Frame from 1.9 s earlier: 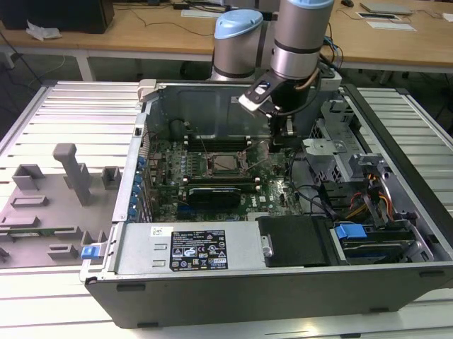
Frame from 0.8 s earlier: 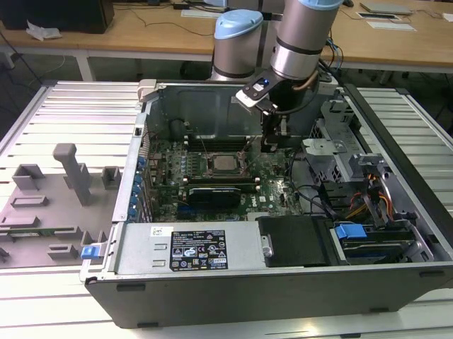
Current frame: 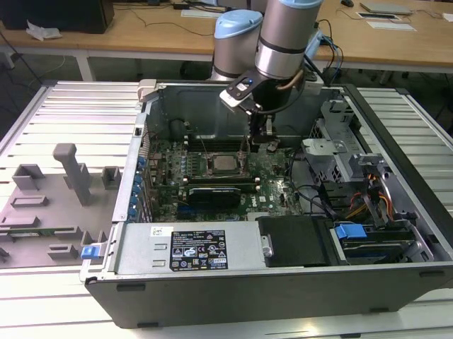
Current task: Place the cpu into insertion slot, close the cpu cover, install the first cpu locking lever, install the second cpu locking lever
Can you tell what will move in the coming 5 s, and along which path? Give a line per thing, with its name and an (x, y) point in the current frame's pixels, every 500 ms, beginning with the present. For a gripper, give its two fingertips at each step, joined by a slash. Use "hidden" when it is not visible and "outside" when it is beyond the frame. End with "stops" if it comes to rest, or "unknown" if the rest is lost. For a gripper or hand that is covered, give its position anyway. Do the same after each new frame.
metal CPU socket cover: (244, 150) (236, 154) (226, 162) stops
metal CPU locking lever: (246, 158) (238, 162) (227, 171) stops
gripper: (252, 151)/(252, 150) (241, 151)/(241, 150) (237, 151)/(236, 151) (232, 152)/(232, 152) (229, 155)/(229, 155) stops

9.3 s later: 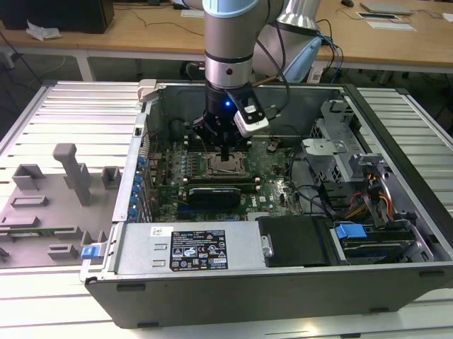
gripper: (225, 159)/(225, 159) (224, 159)/(224, 159) (222, 159)/(222, 159) (221, 160)/(221, 160) (216, 161)/(216, 161) stops

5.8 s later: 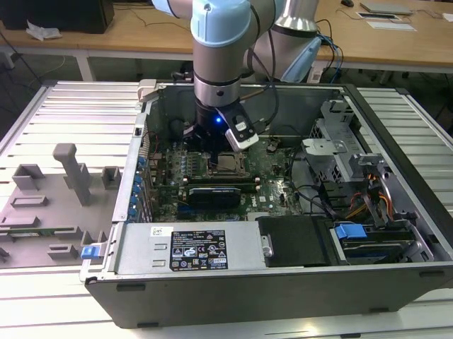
gripper: (215, 161)/(214, 161) (213, 160)/(213, 160) (213, 161)/(212, 161) (213, 161)/(213, 161) (214, 161)/(214, 161) (215, 160)/(214, 160) (215, 158)/(214, 158) (218, 158)/(218, 158) (225, 158)/(225, 158) (226, 158)/(226, 158) (227, 152)/(226, 152)

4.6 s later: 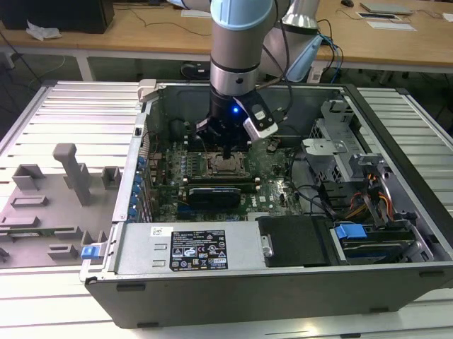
gripper: (226, 157)/(226, 157) (227, 150)/(227, 150) (227, 148)/(227, 148) (227, 148)/(227, 148) (227, 148)/(227, 148) (227, 148)/(227, 148) (227, 146)/(227, 146) (227, 146)/(227, 146) (223, 146)/(222, 146) (214, 146)/(214, 146) (205, 146)/(205, 146)

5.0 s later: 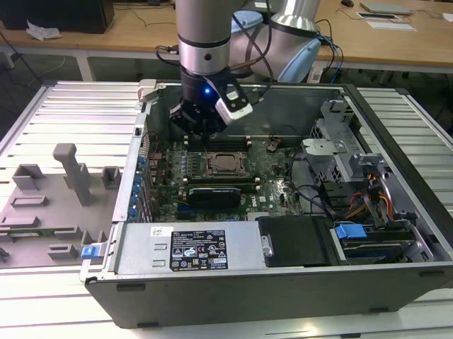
metal CPU locking lever: (204, 144) (204, 144) (204, 144) (204, 144) (204, 143) (204, 142) (207, 143) (219, 146) stops
gripper: (205, 146)/(205, 146) (201, 145)/(200, 145) (196, 143)/(196, 143) (193, 140)/(192, 140) (192, 133)/(191, 133) (192, 133)/(192, 133) (200, 134)/(200, 134) (213, 135)/(212, 135) (218, 135)/(218, 135) (223, 137)/(223, 137) (226, 139)/(225, 139)

